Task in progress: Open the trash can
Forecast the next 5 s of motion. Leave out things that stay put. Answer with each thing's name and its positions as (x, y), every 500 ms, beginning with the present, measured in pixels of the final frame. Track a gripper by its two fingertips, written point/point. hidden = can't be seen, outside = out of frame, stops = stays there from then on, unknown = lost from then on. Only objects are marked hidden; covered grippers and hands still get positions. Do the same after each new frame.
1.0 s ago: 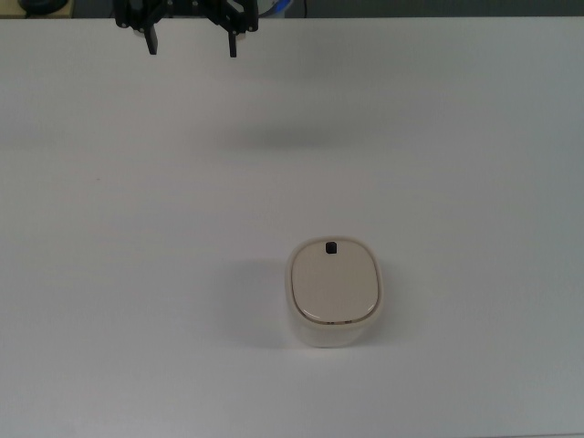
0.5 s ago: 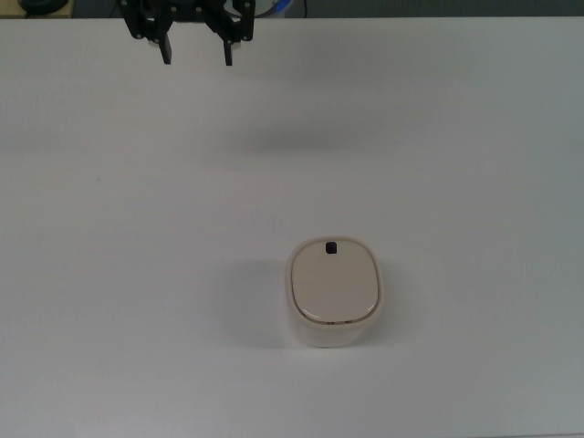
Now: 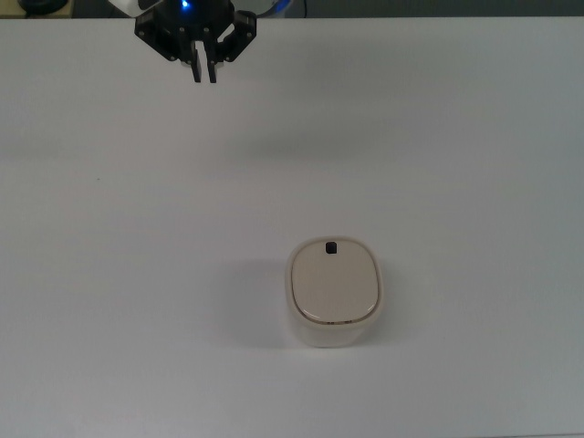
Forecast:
beige trash can lid: (335, 281) (335, 281) (335, 281) (335, 281) (335, 281) (335, 281) (336, 279) (336, 276) (338, 289) (339, 295) (339, 295)
gripper: (198, 77)/(213, 78) (221, 89)/(222, 89) (317, 156)/(318, 156) (351, 231)/(352, 231) (341, 258)/(341, 258) (337, 260)/(338, 260) (334, 251)/(335, 251) (336, 250)/(337, 250) (355, 218)/(356, 218) (302, 128)/(303, 128) (228, 73)/(242, 73)

